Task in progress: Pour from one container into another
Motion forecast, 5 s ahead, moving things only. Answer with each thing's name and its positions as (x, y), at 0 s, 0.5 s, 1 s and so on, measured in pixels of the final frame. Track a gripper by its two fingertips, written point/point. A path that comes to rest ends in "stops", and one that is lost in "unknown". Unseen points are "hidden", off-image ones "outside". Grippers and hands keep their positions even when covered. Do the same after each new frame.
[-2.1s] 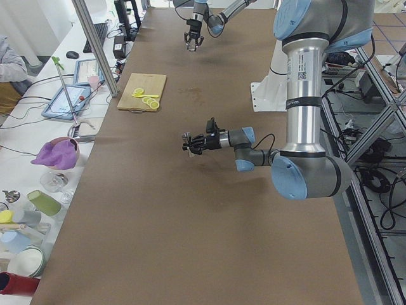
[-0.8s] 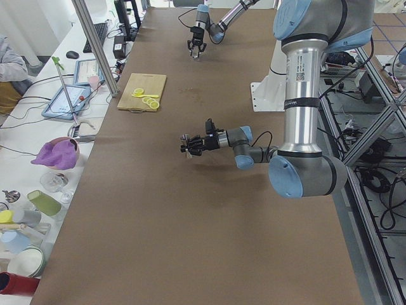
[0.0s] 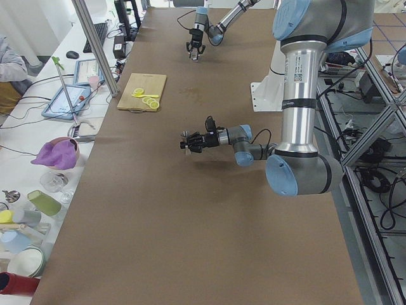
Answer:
steel jigger: (187, 143) (189, 144) (191, 145) (193, 146) (194, 146) (194, 145) (195, 145) (196, 145) stops
robot's left gripper: (180, 147)/(180, 144) (184, 149)/(184, 146) (185, 150)/(185, 147) (187, 149)/(187, 146) (188, 150)/(188, 147) (189, 150)/(188, 147) (190, 149)/(190, 146) (191, 149)/(191, 146) (192, 149)/(192, 145) (195, 153)/(195, 142) (199, 150)/(199, 138)
robot's right gripper: (198, 62)/(191, 61) (199, 64)/(193, 63) (202, 65)/(195, 64) (203, 66)/(197, 65) (205, 64)/(194, 63) (205, 62)/(193, 60) (203, 56)/(192, 54) (196, 48)/(185, 46) (185, 40)/(177, 37) (179, 30)/(174, 26) (180, 24)/(177, 19)

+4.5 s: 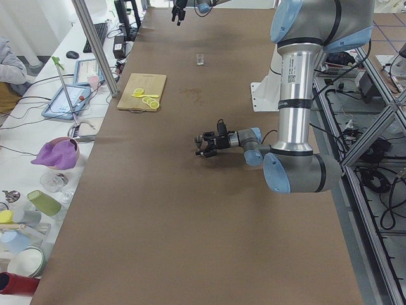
robot's left gripper: (195, 153)/(195, 142) (199, 150)/(199, 138) (205, 148)/(206, 135) (207, 144)/(208, 130) (206, 142)/(207, 128) (200, 145)/(202, 132) (191, 143)/(193, 129) (186, 138)/(191, 123) (184, 155)/(187, 139) (187, 181)/(184, 164) (195, 205)/(190, 186)
robot's right gripper: (179, 29)/(174, 26) (180, 23)/(178, 18) (183, 16)/(183, 11) (187, 10)/(190, 5) (193, 8)/(197, 3) (196, 4)/outside stops

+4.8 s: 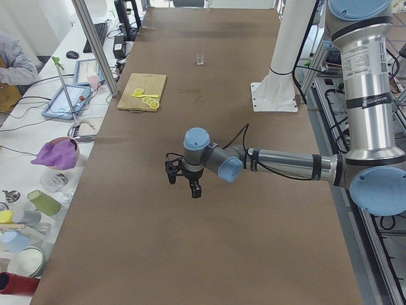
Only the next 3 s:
robot's left gripper: (194, 194)/(188, 176) (201, 222)/(197, 201) (207, 238)/(205, 214) (203, 233)/(202, 209) (194, 216)/(192, 193) (188, 214)/(186, 191) (191, 221)/(189, 197)

